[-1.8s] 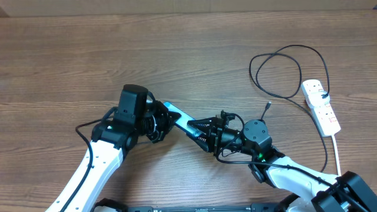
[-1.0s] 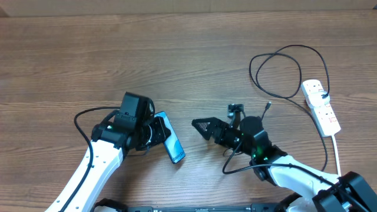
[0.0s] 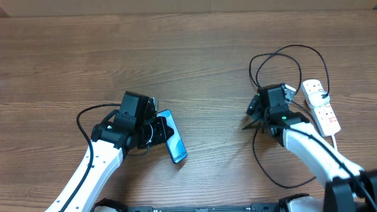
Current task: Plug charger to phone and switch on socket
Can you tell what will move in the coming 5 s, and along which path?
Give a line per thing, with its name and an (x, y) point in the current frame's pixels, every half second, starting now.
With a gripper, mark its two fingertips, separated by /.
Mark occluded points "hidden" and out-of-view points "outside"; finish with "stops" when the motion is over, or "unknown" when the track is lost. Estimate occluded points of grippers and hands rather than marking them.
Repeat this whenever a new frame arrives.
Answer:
robot's right gripper: (257, 105)/(279, 116) (263, 106)/(276, 113) (260, 107)/(264, 109) (243, 114)/(250, 117) (247, 108)/(256, 111) (250, 110)/(251, 111) (243, 113)/(243, 113) (233, 116)/(240, 117) (241, 115)/(241, 115) (260, 124)/(260, 124) (244, 125)/(244, 125)

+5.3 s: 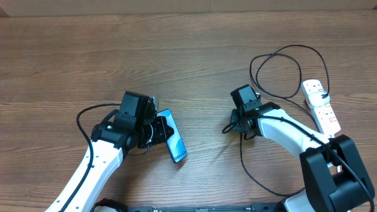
Galaxy smartphone with blue screen: (172, 136) (172, 136) (175, 120) (160, 94) (161, 96) (163, 98) (167, 101) stops
black charger cable: (288, 101) (287, 101) (285, 102) (279, 104) (277, 104) (274, 104) stops
robot's left gripper: (170, 133)/(170, 133) (170, 133)/(170, 133) (174, 117)/(174, 117) (160, 92)/(160, 92) (161, 93)/(162, 93) (163, 95)/(163, 95) (168, 98)/(168, 98) (167, 96)/(167, 96) stops
robot's right gripper: (239, 124)/(243, 124) (240, 123)/(240, 123) (220, 137)/(220, 137) (201, 143)/(201, 143) (196, 138)/(196, 138) (189, 139)/(189, 139) (187, 136)/(187, 136) stops

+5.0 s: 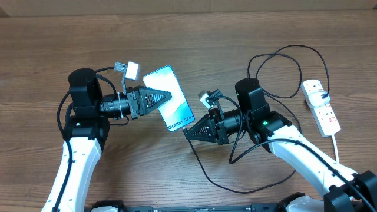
Galaxy smartphone with blue screen: (169, 98) (168, 98) (168, 98) (168, 100) (169, 101) (169, 102) (168, 102) (178, 111) (184, 115) (182, 115) (180, 113)
robot's left gripper: (169, 95)/(169, 95) (169, 96)/(169, 96) (170, 96)/(170, 96) (170, 98)/(170, 99) (170, 101)/(170, 101) (170, 102)/(170, 102) (168, 102)/(168, 102) (182, 113)/(182, 113) (184, 114)/(184, 114) (182, 113)/(182, 113) (180, 111)/(180, 111)
robot's right gripper: (187, 135)/(187, 135) (187, 135)/(187, 135) (186, 135)/(186, 135) (186, 136)/(186, 136) (186, 136)/(186, 136) (189, 134)/(189, 134) (198, 136)/(198, 136) (218, 130)/(218, 130) (205, 127)/(205, 127) (202, 128)/(202, 128) (201, 129)/(201, 129)

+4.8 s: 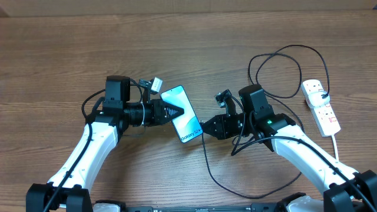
Galaxy smartphone with blue screen: (181, 114) (179, 114) (178, 116) (177, 117) (177, 117) (177, 117) (177, 117) (177, 112) (175, 107) (173, 105) (173, 104)
robot's left gripper: (182, 112)/(182, 112) (179, 111)/(179, 111) (177, 115)/(178, 115) (177, 115)/(177, 115) (177, 115)/(177, 115) (177, 115)/(177, 115) (177, 115)/(177, 115) (174, 104)/(174, 104) stops
robot's right gripper: (202, 129)/(202, 129) (213, 128)/(213, 128) (236, 129)/(237, 129) (229, 125)/(243, 127) (234, 127)/(241, 128) (231, 126)/(238, 127) (233, 127)/(234, 127) (209, 150)/(209, 150) (201, 157)/(201, 157) (194, 142)/(194, 142) (192, 144)/(192, 144)

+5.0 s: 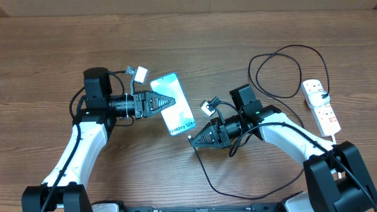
robot's right gripper: (192, 144)/(192, 144) (192, 144)/(192, 144) (190, 138)/(190, 138) (184, 143)/(184, 143) (188, 141)/(188, 141) (191, 143)/(191, 143) (189, 143)/(189, 142) (188, 146)/(188, 146) (187, 142)/(187, 142) stops

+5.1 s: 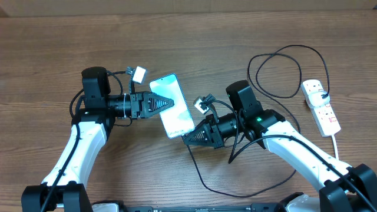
robot's right gripper: (186, 141)/(186, 141) (186, 143)/(186, 143) (188, 139)/(188, 139) (189, 141)/(189, 141) (187, 142)/(187, 142) (186, 141)/(186, 141) (186, 139)/(186, 139) (185, 137)/(185, 137) (186, 140)/(186, 137) (192, 133)/(201, 124) (204, 143)/(222, 128)

